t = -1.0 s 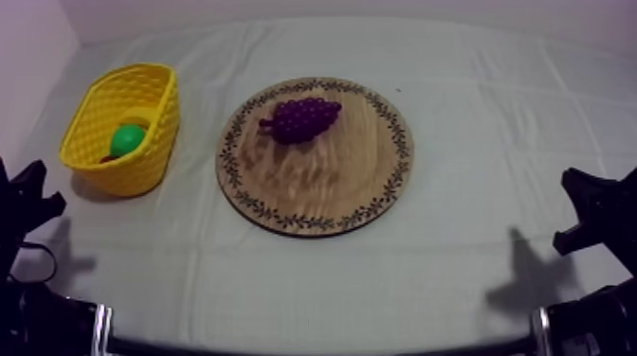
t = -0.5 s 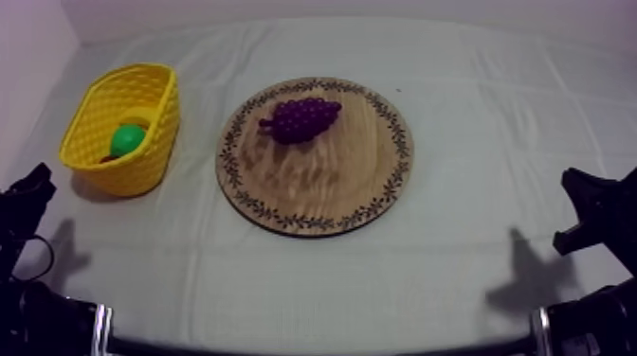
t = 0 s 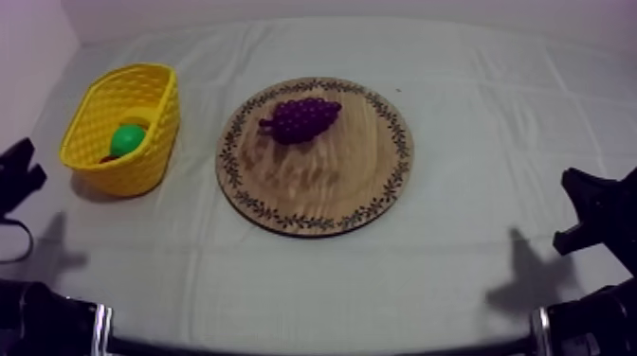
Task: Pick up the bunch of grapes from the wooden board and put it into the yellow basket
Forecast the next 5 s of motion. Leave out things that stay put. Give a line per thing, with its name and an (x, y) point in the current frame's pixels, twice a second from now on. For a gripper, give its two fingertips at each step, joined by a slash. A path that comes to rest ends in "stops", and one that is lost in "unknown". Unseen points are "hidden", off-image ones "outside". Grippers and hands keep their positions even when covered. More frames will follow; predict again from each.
robot's left gripper: (34, 150)/(34, 150) (29, 27)/(29, 27) outside outside (281, 77)/(281, 77) (270, 72)/(287, 86) (248, 70)/(285, 114) (260, 82)/(290, 125) (280, 99)/(310, 142) (293, 109)/(324, 150) (303, 114)/(326, 142)

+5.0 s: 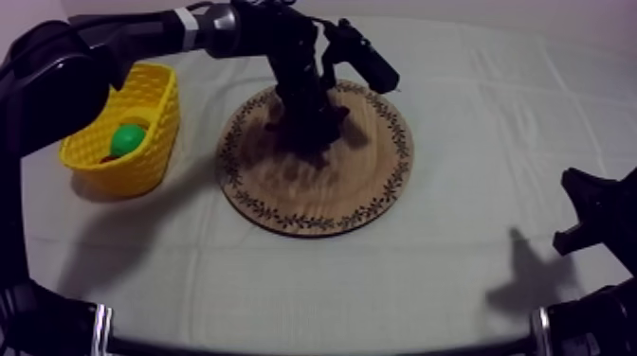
purple bunch of grapes: (309, 125) (282, 89) (184, 92) (154, 53) (124, 14) (108, 37) (100, 74) (103, 113) (107, 126) (112, 134) (116, 141)
robot's left gripper: (303, 114)/(326, 142) (276, 83)/(299, 111) (184, 83)/(207, 114) (139, 40)/(170, 61) (121, 8)/(154, 18) (103, 31)/(136, 37) (94, 76)/(127, 82) (82, 90)/(122, 96) (70, 67)/(107, 67) (46, 54)/(47, 54) (33, 132)/(33, 132)

